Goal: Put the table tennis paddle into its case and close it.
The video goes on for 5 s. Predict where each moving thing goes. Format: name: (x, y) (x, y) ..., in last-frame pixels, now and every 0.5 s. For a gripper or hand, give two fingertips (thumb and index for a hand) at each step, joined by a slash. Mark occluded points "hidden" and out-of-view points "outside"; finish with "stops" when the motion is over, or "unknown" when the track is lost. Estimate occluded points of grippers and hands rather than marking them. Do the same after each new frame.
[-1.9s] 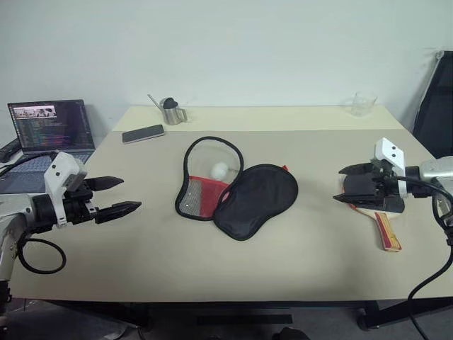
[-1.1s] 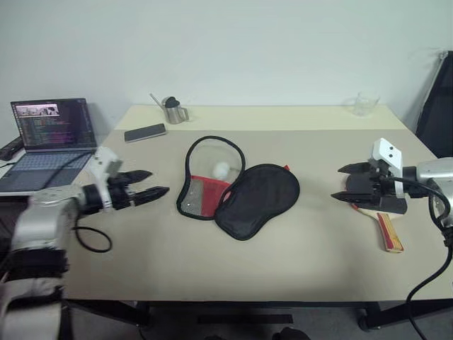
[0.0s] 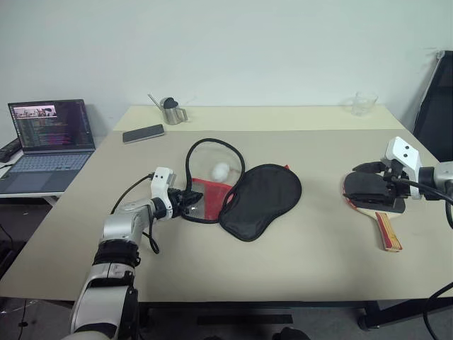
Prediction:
black and red paddle case: (238, 191) (234, 184) (251, 174) (250, 168) (252, 166) (255, 168) (256, 169) (256, 169) (256, 169) (247, 170) (236, 171)
table tennis paddle: (372, 204) (375, 205) (380, 208) (380, 208) (380, 208) (380, 208) (380, 208) (380, 208) (380, 208) (370, 204) (358, 199)
white ball zipper pull: (221, 171) (219, 169) (230, 169) (232, 167) (235, 166) (237, 166) (238, 166) (238, 166) (238, 166) hidden hidden
left gripper: (195, 193)/(203, 195) (190, 189)/(195, 190) (214, 180)/(218, 181) (217, 175)/(221, 176) (224, 175)/(229, 176) (230, 176)/(236, 177) (227, 175)/(241, 194) (233, 177)/(245, 202) (236, 175)/(247, 201) stops
right gripper: (352, 169)/(343, 195) (351, 171)/(342, 197) (356, 171)/(345, 196) (356, 170)/(345, 195) (355, 170)/(345, 195) (355, 172)/(344, 197) (371, 186)/(359, 203) (381, 215)/(360, 220) (383, 220)/(360, 222) (377, 217)/(356, 218) (369, 212)/(352, 214)

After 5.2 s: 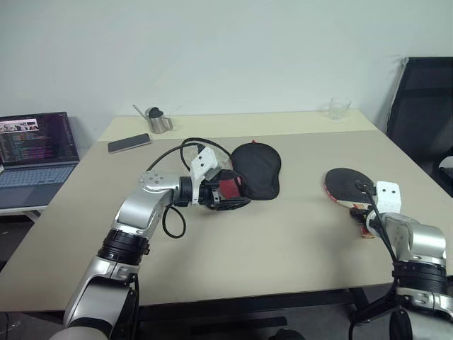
table tennis paddle: (352, 197) (326, 179) (275, 147) (257, 151) (255, 158) (254, 158) (256, 162) (257, 165) (260, 165) (263, 165) (265, 165)
left gripper: (239, 174)/(251, 200) (229, 175)/(242, 200) (210, 176)/(223, 201) (205, 181)/(221, 205) (202, 183)/(219, 208) (202, 184)/(219, 209) (201, 186)/(219, 210) (201, 185)/(219, 209) (194, 177)/(213, 200) (178, 172)/(198, 187) (190, 177)/(204, 186)
right gripper: (365, 210)/(350, 212) (336, 194)/(325, 196) (286, 165)/(276, 166) (265, 167)/(255, 169) (260, 174)/(250, 175) (259, 173)/(249, 175) (259, 175)/(249, 177) (263, 175)/(248, 177) (277, 160)/(254, 163) (284, 157)/(268, 172) (285, 160)/(272, 181)

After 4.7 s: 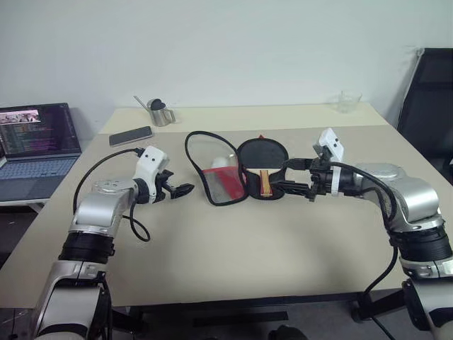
black and red paddle case: (238, 169) (240, 167) (256, 167) (265, 167) (264, 167) (259, 167) (257, 167) (255, 167) (255, 171) (258, 178) (261, 185)
table tennis paddle: (263, 165) (265, 165) (266, 165) (266, 165) (264, 165) (259, 165) (257, 165) (255, 165) (255, 169) (258, 176) (261, 183)
left gripper: (174, 173)/(195, 186) (198, 179)/(209, 185) (245, 180)/(251, 186) (235, 166)/(244, 175) (199, 166)/(213, 181) (190, 172)/(208, 191) (192, 173)/(210, 193) (196, 173)/(214, 193) (200, 173)/(218, 193) (203, 173)/(221, 193) (207, 173)/(224, 194)
right gripper: (283, 164)/(270, 184) (286, 159)/(273, 180) (303, 148)/(288, 169) (300, 157)/(291, 167) (290, 174)/(286, 176) (271, 179)/(266, 183) (258, 178)/(255, 184) (255, 175)/(252, 179) (257, 178)/(254, 183) (264, 184)/(261, 192) (271, 191)/(268, 201)

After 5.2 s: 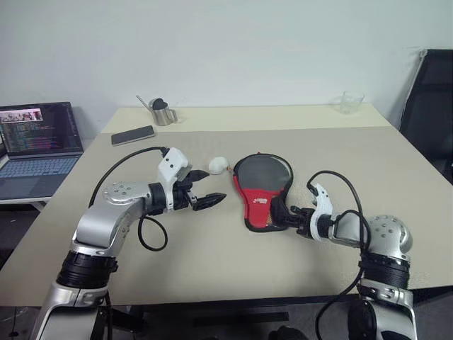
black and red paddle case: (263, 191) (264, 215) (265, 239) (260, 241) stops
table tennis paddle: (263, 188) (264, 212) (265, 235) (260, 237) stops
white ball zipper pull: (218, 166) (221, 174) (224, 182) (229, 183) (230, 184) (230, 184) (231, 185) (233, 186) (234, 187) (231, 184) (231, 181)
left gripper: (210, 174)/(226, 195) (214, 176)/(229, 197) (217, 177)/(231, 200) (217, 178)/(231, 200) (217, 176)/(231, 198) (210, 163)/(228, 181) (216, 171)/(233, 178) (223, 181)/(237, 186) (227, 193)/(238, 196) (228, 183)/(237, 190) (231, 180)/(236, 186)
right gripper: (275, 197)/(273, 208) (277, 226)/(275, 238) (279, 254)/(277, 269) (273, 262)/(270, 277) (278, 266)/(276, 278) (301, 212)/(288, 226) (260, 209)/(250, 216) (248, 213)/(239, 220) (248, 215)/(239, 223) (248, 216)/(238, 224) (249, 217)/(236, 229)

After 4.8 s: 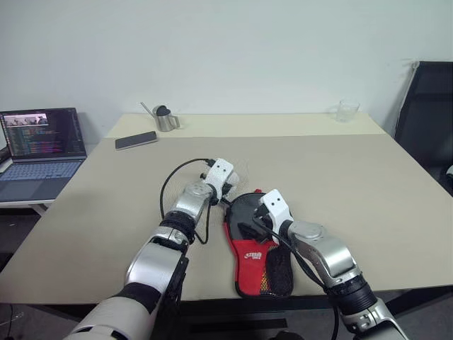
white ball zipper pull: (231, 181) hidden hidden (277, 172) (285, 174) (290, 179) hidden hidden hidden hidden (274, 181)
white handheld controller: hidden (6, 160) (26, 154) (41, 168) (41, 191) (35, 214) (20, 224) hidden hidden hidden hidden
left gripper: (228, 181)/(234, 188) (236, 178)/(241, 184) (248, 177)/(252, 184) (271, 178)/(273, 186) (283, 181)/(285, 190) (288, 183)/(289, 193) (285, 177)/(291, 197) (282, 170)/(297, 201) (282, 166)/(297, 198) (277, 158)/(285, 188) (242, 141)/(254, 167)
right gripper: (248, 216)/(237, 225) (250, 220)/(234, 235) (249, 224)/(231, 243) (249, 226)/(230, 246) (247, 227)/(230, 246) (246, 227)/(230, 246) (246, 226)/(229, 245) (243, 225)/(225, 243) (241, 224)/(223, 242) stops
human hand: outside outside (28, 171)/(40, 135) (34, 191)/(60, 155) (29, 217)/(67, 182) (18, 244)/(73, 200) (5, 255)/(66, 202) outside outside outside outside

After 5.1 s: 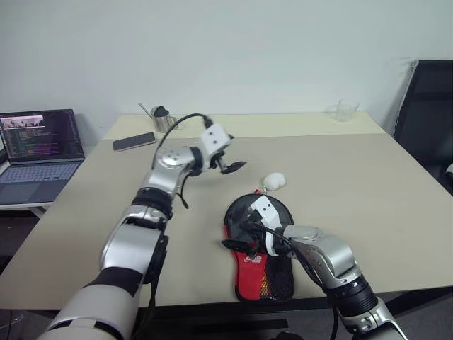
white ball zipper pull: (274, 181) (277, 182) (279, 182) (280, 182) (282, 182) (280, 182) (277, 181) (272, 182) (285, 179) (304, 181) (315, 184)
white handheld controller: hidden hidden hidden hidden (5, 199) (9, 202) (13, 205) (11, 208) (11, 215) (5, 239) hidden
left gripper: (234, 137)/(247, 162) (220, 177)/(232, 199) (230, 178)/(243, 199) (257, 187)/(272, 208) (262, 198)/(277, 218) (262, 203)/(279, 222) (262, 205)/(280, 224) (261, 205)/(278, 224) (262, 205)/(279, 223) (264, 204)/(281, 222) (267, 204)/(284, 221)
right gripper: (239, 225)/(221, 242) (242, 225)/(224, 243) (261, 229)/(246, 251) (296, 174)/(278, 190) (298, 164)/(280, 167) (289, 171)/(271, 172) (280, 178)/(263, 180) (275, 178)/(264, 181) (287, 174)/(278, 177) (306, 176)/(297, 179) (317, 180)/(308, 183)
human hand: outside outside outside outside (1, 223)/(27, 201) (2, 224)/(33, 206) (2, 225)/(39, 212) (2, 227)/(37, 217) (2, 239)/(37, 223) (1, 267)/(22, 251) outside

